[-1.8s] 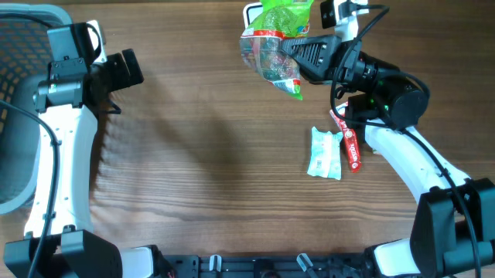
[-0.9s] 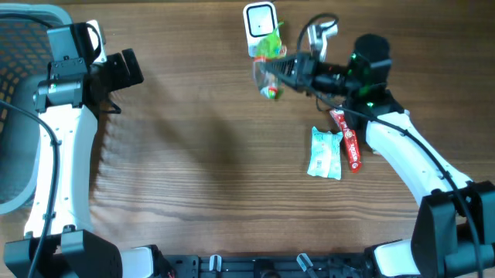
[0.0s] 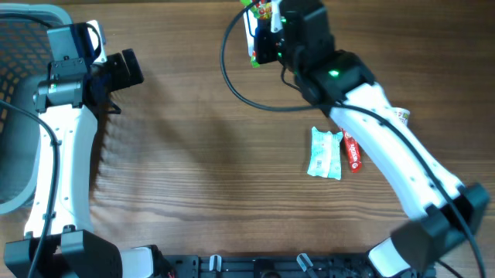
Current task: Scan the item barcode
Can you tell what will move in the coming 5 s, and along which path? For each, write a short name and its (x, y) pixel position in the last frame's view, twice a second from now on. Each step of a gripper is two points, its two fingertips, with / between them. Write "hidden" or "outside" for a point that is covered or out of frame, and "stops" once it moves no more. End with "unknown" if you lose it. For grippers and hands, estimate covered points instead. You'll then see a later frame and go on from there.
green Haribo candy bag: (264, 27) (277, 15) (280, 15) (283, 15) (303, 53) (328, 99) (352, 145) (351, 140) (350, 134) stops
right gripper: (260, 35)/(264, 32) (266, 19)/(271, 17) (272, 19)/(277, 18) (279, 19)/(283, 18) (299, 53)/(303, 52) (322, 96)/(325, 93) (345, 140)/(348, 135) (332, 116)/(334, 103) (319, 93)/(321, 71) (311, 79)/(312, 52) (311, 79)/(312, 52)

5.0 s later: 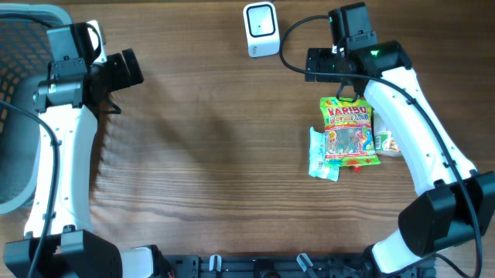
left gripper: (129, 53)/(138, 80) (129, 53)/(138, 80) (129, 53)/(138, 80) (129, 53)/(138, 80) (129, 53)/(138, 80) (129, 53)/(138, 80) (129, 53)/(138, 80) (129, 53)/(138, 80) (129, 53)/(138, 80) (102, 66)/(118, 106) (91, 90)/(118, 127)
right gripper: (311, 79)/(312, 52) (311, 78)/(312, 51) (347, 88)/(351, 49) (409, 131)/(446, 113) (417, 151)/(486, 142) (369, 140)/(421, 132) (348, 144)/(395, 137) stops

